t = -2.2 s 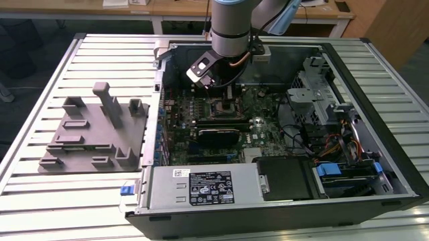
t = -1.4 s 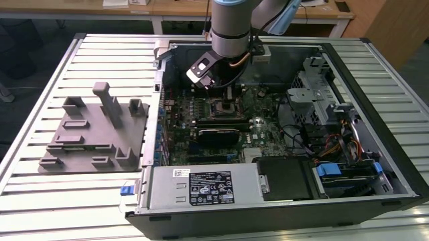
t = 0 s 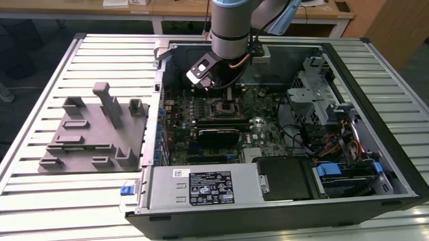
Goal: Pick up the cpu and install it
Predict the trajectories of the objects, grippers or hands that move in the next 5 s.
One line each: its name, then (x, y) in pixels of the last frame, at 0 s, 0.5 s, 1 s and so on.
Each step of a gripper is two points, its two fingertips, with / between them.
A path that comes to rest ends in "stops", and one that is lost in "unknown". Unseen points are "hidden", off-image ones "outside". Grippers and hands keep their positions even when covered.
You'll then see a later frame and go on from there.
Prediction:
gripper: (226, 108)/(226, 108) (226, 108)/(226, 107) (225, 107)/(225, 107) (225, 107)/(225, 107) (225, 107)/(225, 107) (225, 107)/(225, 107) (225, 106)/(225, 106) (225, 106)/(225, 106) (225, 108)/(225, 103) (226, 110)/(225, 100) (226, 112)/(225, 99)

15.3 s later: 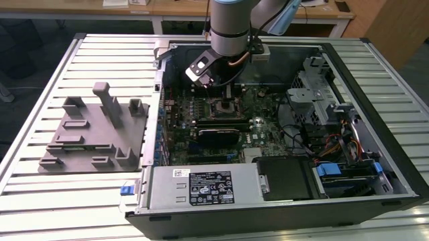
gripper: (225, 106)/(225, 106) (225, 106)/(225, 106) (225, 107)/(225, 107) (225, 107)/(225, 107) (225, 107)/(225, 107) (225, 107)/(225, 107) (225, 106)/(225, 106) (226, 104)/(226, 104) (226, 100)/(226, 100) (227, 96)/(227, 96) (228, 92)/(228, 92)

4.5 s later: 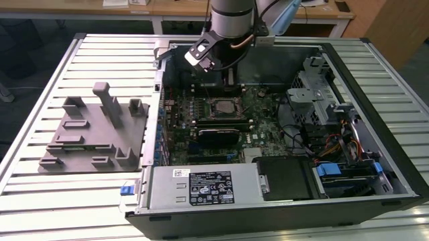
gripper: (227, 96)/(227, 96) (228, 92)/(228, 92) (228, 92)/(228, 92) (228, 92)/(228, 92) (228, 92)/(228, 91) (229, 90)/(229, 89) (229, 89)/(229, 89) (231, 89)/(231, 89) (238, 89)/(237, 89) (244, 89)/(244, 89) (250, 89)/(250, 88)

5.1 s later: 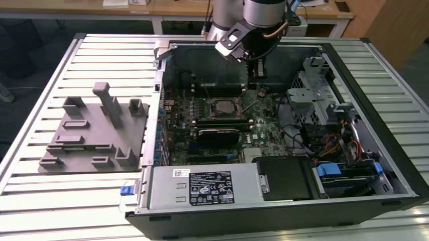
metal socket lever: (247, 108) (247, 108) (247, 108) (247, 108) (247, 108) (247, 108) (247, 107) (247, 107) (243, 104) (239, 102) (237, 102)
gripper: (251, 88)/(251, 88) (256, 88)/(256, 88) (260, 89)/(260, 88) (263, 90)/(263, 89) (263, 92)/(263, 92) (262, 94)/(262, 94) (262, 94)/(262, 94) (259, 94)/(258, 94) (253, 94)/(253, 94) (247, 94)/(247, 94) (243, 94)/(242, 94)

